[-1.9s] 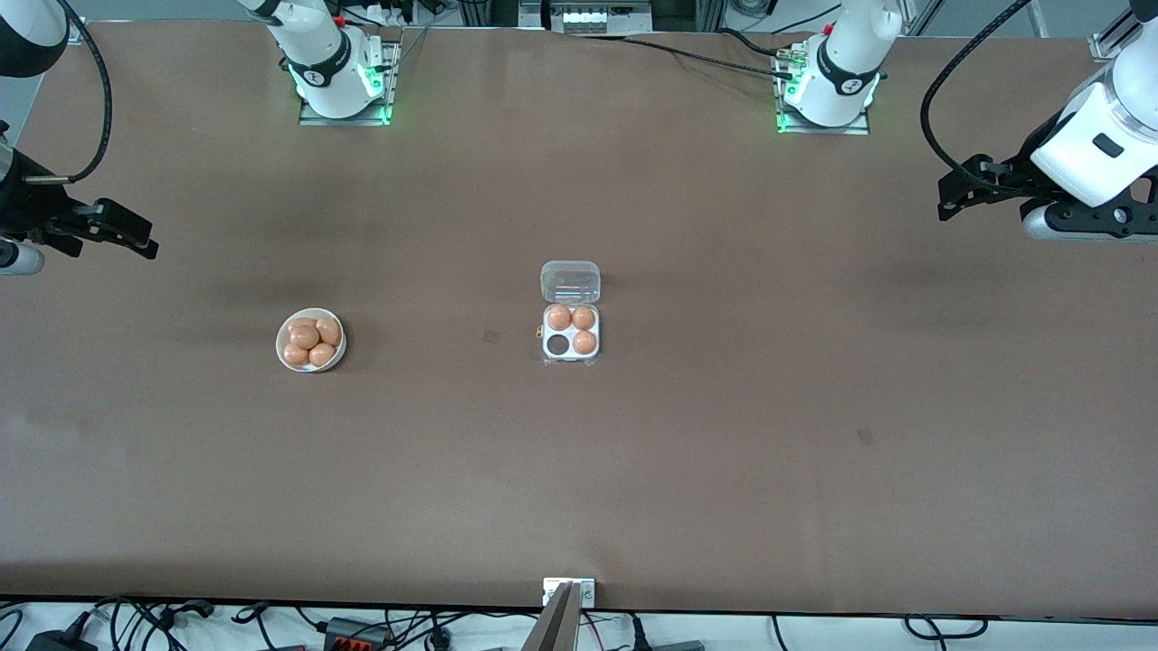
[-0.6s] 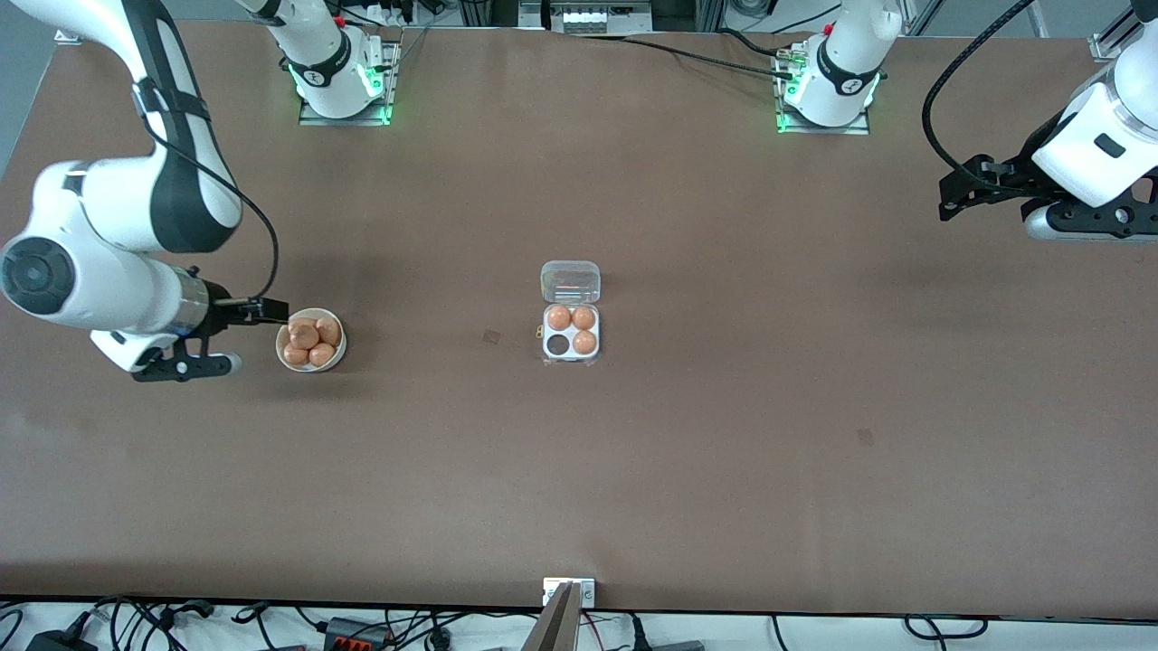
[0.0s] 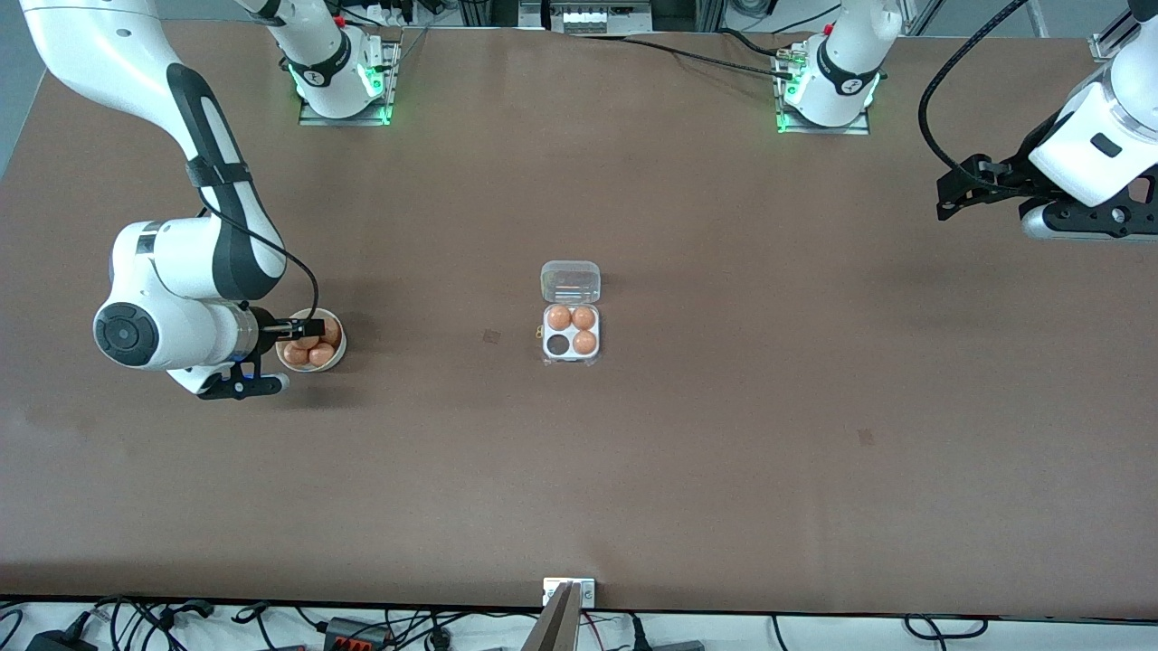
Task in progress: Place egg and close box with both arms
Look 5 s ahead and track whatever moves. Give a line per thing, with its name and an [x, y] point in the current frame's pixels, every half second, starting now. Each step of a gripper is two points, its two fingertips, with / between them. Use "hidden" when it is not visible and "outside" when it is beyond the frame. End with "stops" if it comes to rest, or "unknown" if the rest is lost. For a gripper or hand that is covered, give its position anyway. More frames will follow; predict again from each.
brown egg: [304, 336] [304, 336] [304, 336] [304, 336] [330, 350] [396, 365] [497, 358] [547, 345] [557, 344] stops
robot's right gripper: [267, 332]/[316, 328] [278, 334]/[325, 331] [282, 338]/[323, 335] [291, 337]/[314, 336] [285, 353]/[310, 351] [384, 371]/[410, 363] [481, 364]/[506, 356] [527, 342]/[552, 337] [539, 333]/[563, 329] [544, 340]/[567, 336] [531, 344]/[578, 337]

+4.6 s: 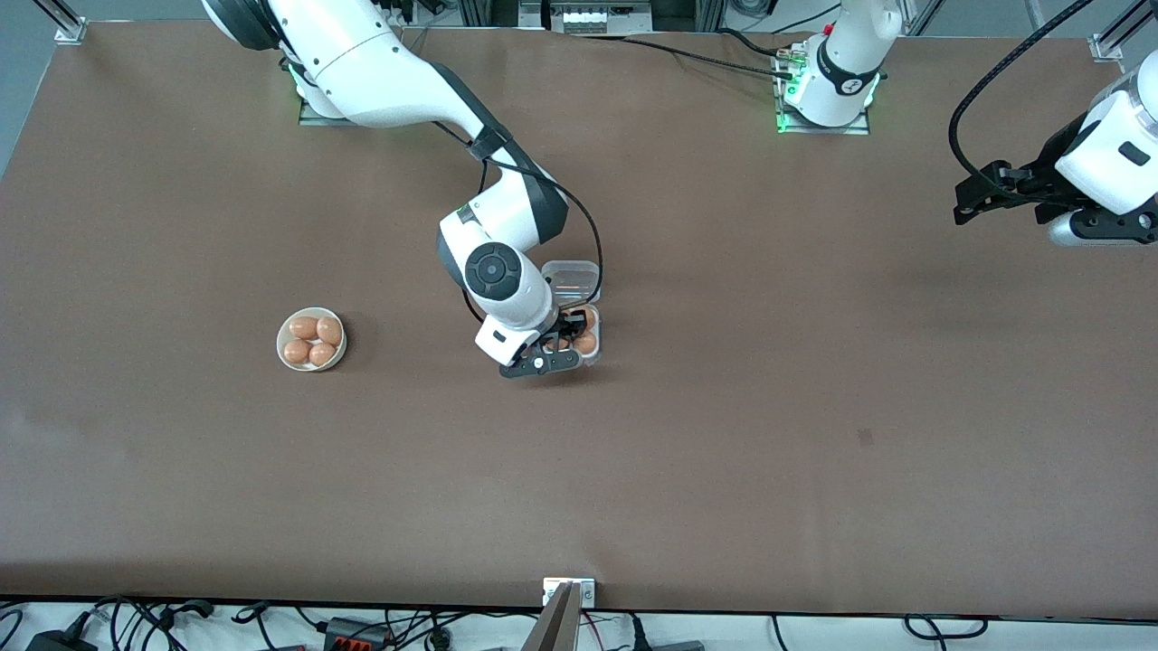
clear plastic egg box lid: [570, 280] [570, 280] [570, 280] [570, 280] [570, 280] [570, 280] [570, 280] [570, 280] [570, 280] [570, 289] [570, 316]
robot's left gripper: [959, 217]/[1035, 217] [957, 219]/[1032, 218] [954, 219]/[1029, 219] [937, 207]/[1010, 209] [920, 171]/[961, 178] [812, 158]/[813, 159] [705, 161]/[706, 161] [633, 179]/[634, 179] [597, 214]/[598, 214] [584, 260]/[585, 260] [578, 322]/[579, 322]
robot's right gripper: [543, 341]/[567, 336] [516, 345]/[567, 339] [380, 359]/[439, 363] [252, 356]/[313, 361] [179, 343]/[240, 351] [121, 340]/[184, 348] [48, 315]/[120, 319] [78, 266]/[147, 268] [82, 251]/[151, 253] stops

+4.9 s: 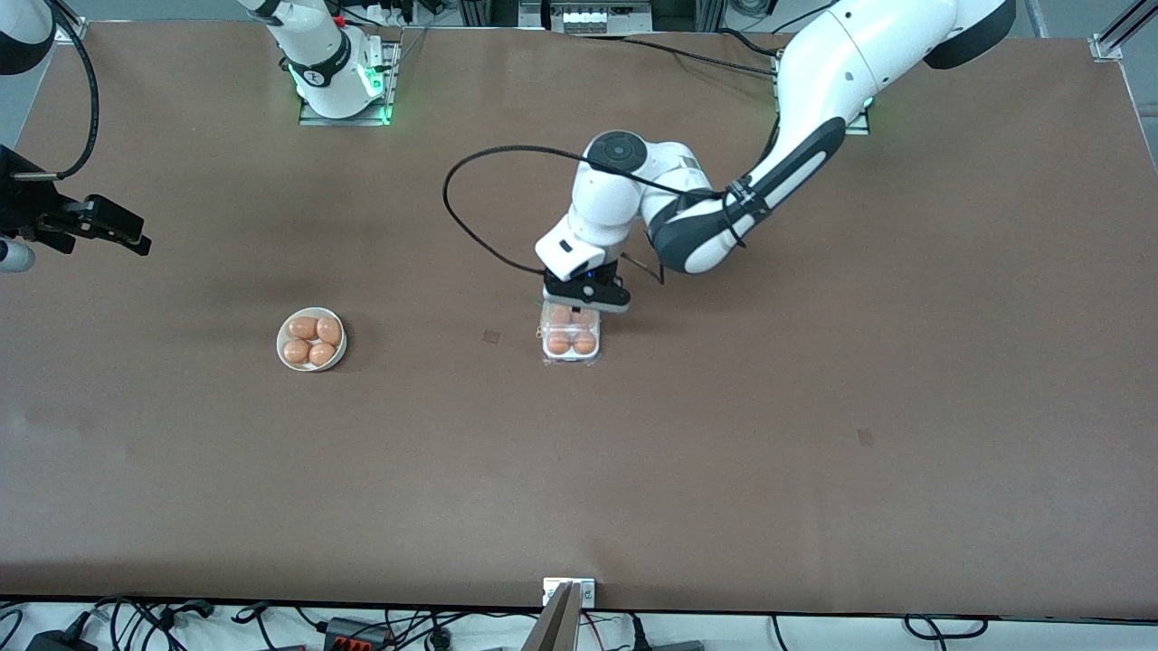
robot's left gripper: [574, 308]/[575, 308] [593, 316]/[593, 316] [657, 279]/[658, 279] [723, 241]/[734, 244] [768, 249]/[821, 268] [840, 241]/[906, 266] [893, 250]/[966, 264] [929, 225]/[999, 231] [949, 212]/[1018, 214] [956, 222]/[1030, 225] [938, 219]/[1013, 224]

